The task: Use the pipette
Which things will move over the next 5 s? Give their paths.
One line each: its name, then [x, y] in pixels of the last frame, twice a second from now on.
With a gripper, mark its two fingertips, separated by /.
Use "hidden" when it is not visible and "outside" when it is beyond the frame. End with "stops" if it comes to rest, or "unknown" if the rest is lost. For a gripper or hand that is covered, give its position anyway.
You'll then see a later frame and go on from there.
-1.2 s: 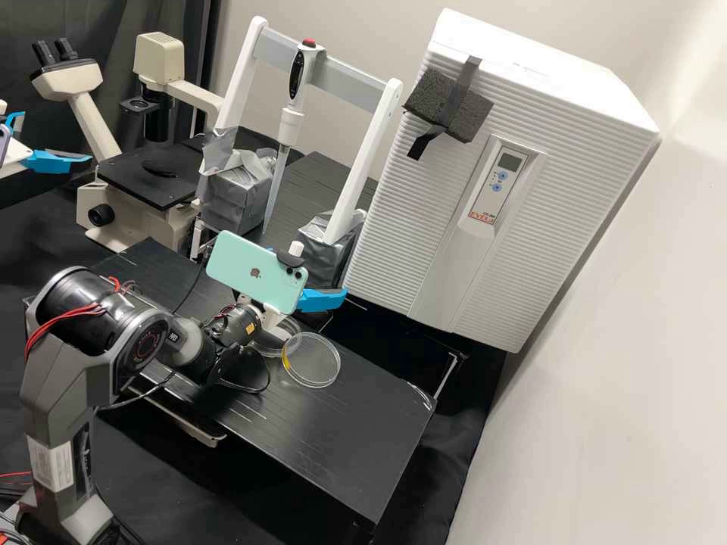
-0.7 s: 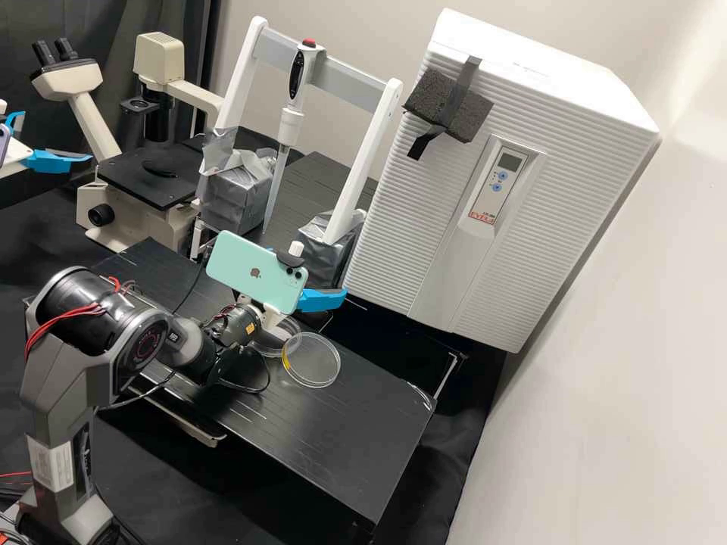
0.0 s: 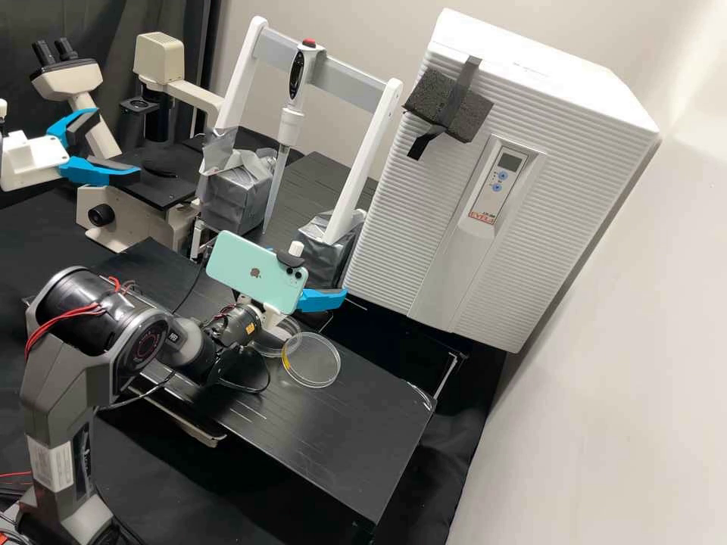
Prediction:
robot's left gripper: [123, 171]/[85, 117] [111, 159]/[78, 99] [111, 162]/[78, 103] [114, 169]/[83, 109] [115, 173]/[83, 115] [118, 179]/[87, 121] stops
robot's right gripper: [342, 293]/[272, 252] [342, 293]/[272, 252] [342, 287]/[272, 245] [341, 189]/[258, 145] [340, 150]/[261, 115] [322, 126]/[297, 115] [315, 124]/[290, 113] [316, 125]/[290, 114] [313, 124]/[288, 114] [310, 122]/[284, 113] [306, 121]/[281, 111]

